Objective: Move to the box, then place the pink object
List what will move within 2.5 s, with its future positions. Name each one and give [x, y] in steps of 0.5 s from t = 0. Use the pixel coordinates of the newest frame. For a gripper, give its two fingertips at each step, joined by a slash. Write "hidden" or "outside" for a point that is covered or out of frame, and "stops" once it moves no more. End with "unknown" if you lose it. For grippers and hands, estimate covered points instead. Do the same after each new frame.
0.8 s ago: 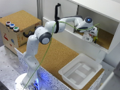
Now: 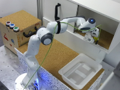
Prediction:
gripper: [92, 36]/[89, 35] [87, 33]/[85, 32] [84, 38]/[81, 37] [84, 47]/[81, 45] [83, 54]/[81, 52] [83, 61]/[80, 59]

